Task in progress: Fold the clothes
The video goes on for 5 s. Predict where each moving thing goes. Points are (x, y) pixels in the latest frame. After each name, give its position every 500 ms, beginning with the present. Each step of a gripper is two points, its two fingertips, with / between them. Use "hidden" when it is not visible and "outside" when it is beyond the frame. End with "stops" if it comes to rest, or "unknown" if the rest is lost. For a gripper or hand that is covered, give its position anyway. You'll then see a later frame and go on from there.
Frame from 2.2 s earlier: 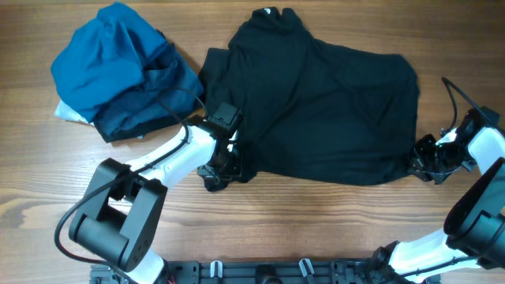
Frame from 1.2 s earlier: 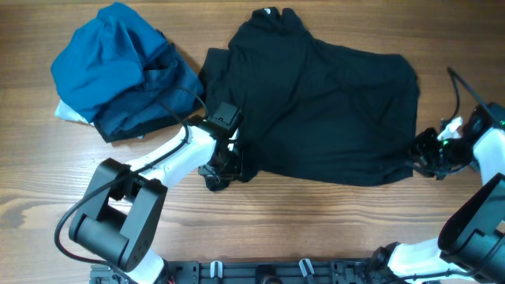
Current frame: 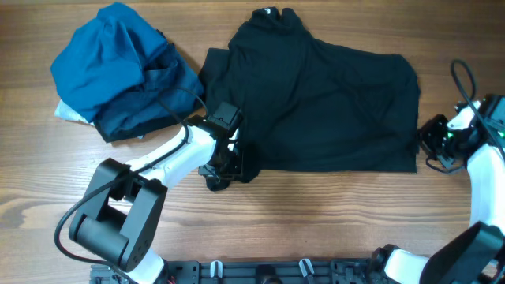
black shirt: (309, 102) (309, 105) (309, 105) (308, 103) (311, 98) (316, 91) stops
robot's left gripper: (231, 173)/(232, 173) (230, 173)/(232, 173) (230, 173)/(232, 173) (229, 175)/(231, 175) (228, 172)/(228, 172) (236, 132)/(236, 132) (224, 89)/(242, 93) (219, 120)/(243, 130) (216, 121)/(218, 122) (206, 106)/(214, 109) (238, 129)/(239, 129)
robot's right gripper: (413, 133)/(417, 137) (396, 165)/(403, 174) (389, 159)/(396, 170) (385, 168)/(385, 168) (415, 158)/(415, 158) (423, 148)/(424, 148) (417, 134)/(417, 134) (417, 135)/(417, 135) (427, 143)/(428, 143) (435, 148)/(436, 148) (435, 148)/(436, 148)

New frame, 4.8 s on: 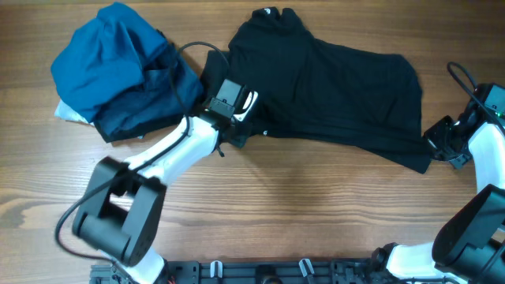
black shirt: (316, 90) (316, 89) (318, 89) (320, 91) (319, 92) (318, 93) (317, 94) (315, 96) (311, 105) (302, 123) (295, 130)
robot's left gripper: (227, 120)/(244, 129) (236, 104)/(236, 104) (232, 96)/(233, 96) (207, 79)/(239, 94) (225, 47)/(256, 54) (229, 56)/(258, 62) (228, 58)/(259, 64) (229, 63)/(256, 67) (220, 112)/(250, 116) (233, 166)/(233, 166) (218, 148)/(248, 147)
robot's right gripper: (435, 148)/(436, 148) (435, 148)/(436, 148) (432, 155)/(434, 157) (431, 101)/(447, 116) (408, 69)/(425, 81) (413, 83)/(413, 83) (414, 98)/(414, 98) (382, 107)/(400, 117) (383, 131)/(401, 147) stops

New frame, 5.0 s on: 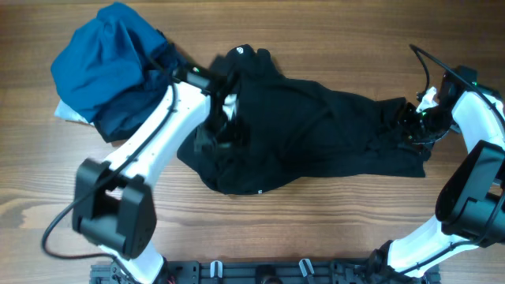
black shirt: (295, 130) (295, 130) (295, 130) (295, 130) (295, 131) (296, 129) (298, 129) (303, 131) (309, 148) stops
robot's left gripper: (218, 148)/(248, 147) (216, 62)/(241, 62) (237, 68)/(237, 68) (238, 66)/(238, 66) (237, 59)/(240, 59) (236, 44)/(257, 49) (261, 57)/(261, 57) (234, 69)/(234, 69) (234, 134)/(234, 134) (216, 148)/(238, 151) (216, 91)/(253, 100)
robot's right gripper: (381, 129)/(398, 144) (378, 125)/(395, 140) (382, 123)/(394, 133) (366, 128)/(370, 131) (403, 94)/(404, 94) (403, 93)/(404, 94) (404, 93)/(404, 93) (416, 101)/(417, 101) (414, 120)/(416, 122) (426, 125)/(450, 143) (405, 132)/(418, 142)

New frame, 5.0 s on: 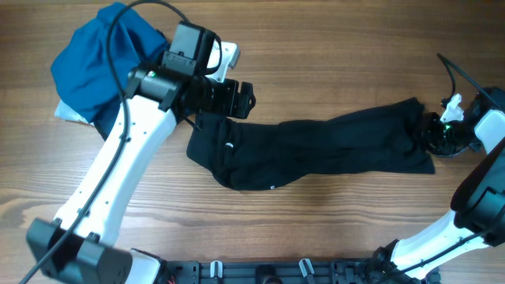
black shirt: (311, 148) (324, 148) (334, 149) (324, 150) (331, 149) (314, 153) (290, 155) (279, 151) (275, 121) (264, 113) (234, 106)
robot's left gripper: (216, 91)/(253, 100) (214, 81)/(254, 91) (216, 74)/(255, 85) (212, 91)/(252, 100) (257, 149)/(287, 147) (278, 171)/(278, 171) (277, 125)/(277, 125) (284, 121)/(284, 121) (269, 60)/(269, 60) (255, 50)/(256, 50) (217, 33)/(218, 33)
robot's right gripper: (405, 132)/(418, 142) (460, 124)/(460, 125) (376, 126)/(380, 127) (386, 117)/(410, 127) (401, 116)/(424, 130) (401, 116)/(424, 130) (399, 115)/(421, 129) (394, 112)/(415, 126) (312, 119)/(326, 119) (396, 134)/(397, 134) (449, 94)/(453, 100)

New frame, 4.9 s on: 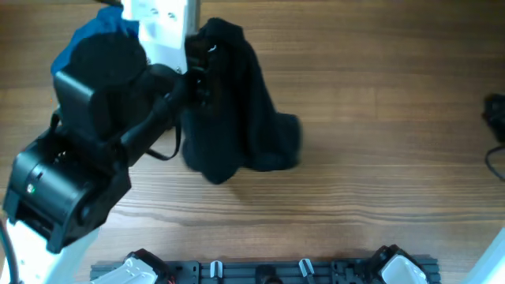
black shirt: (233, 108) (238, 97) (236, 95) (237, 96) (242, 86) (263, 77) (335, 122) (325, 111) (311, 98) (309, 96) (320, 94)
robot's left gripper: (219, 32)/(219, 32) (228, 11)/(229, 11) (214, 7)/(215, 7) (216, 12)/(217, 13) outside outside (254, 65)/(255, 66) (244, 12)/(249, 13) (213, 69)/(252, 77) (219, 110)/(257, 116) (238, 124)/(274, 132)
robot's right gripper: (487, 96)/(487, 97) (306, 109)/(320, 106) (266, 111)/(266, 111) (433, 64)/(433, 64) (297, 103)/(311, 94) (323, 66)/(323, 66) (460, 100)/(461, 100) (413, 45)/(420, 47) (392, 79)/(414, 90) (345, 92)/(363, 94) (447, 40)/(448, 40)

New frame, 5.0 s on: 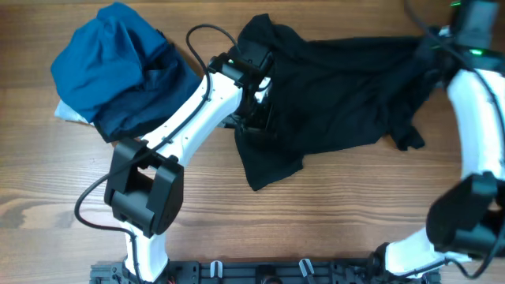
black shirt: (320, 94) (316, 101) (316, 101) (316, 98) (302, 103) (301, 105) (306, 107) (301, 106) (305, 105) stops
robot's left gripper: (238, 124)/(274, 132) (235, 133)/(271, 140) (293, 151)/(320, 169) (293, 161)/(293, 162) (236, 144)/(236, 144) (227, 141)/(227, 141) (219, 138)/(219, 138) stops
robot's right gripper: (447, 40)/(448, 40) (423, 74)/(450, 90) (397, 92)/(415, 108) (405, 85)/(426, 102) (372, 140)/(381, 146) (380, 139)/(381, 139) (402, 120)/(417, 134) (354, 136)/(355, 136) (371, 104)/(389, 120) (349, 162)/(349, 162) (394, 135)/(411, 148)

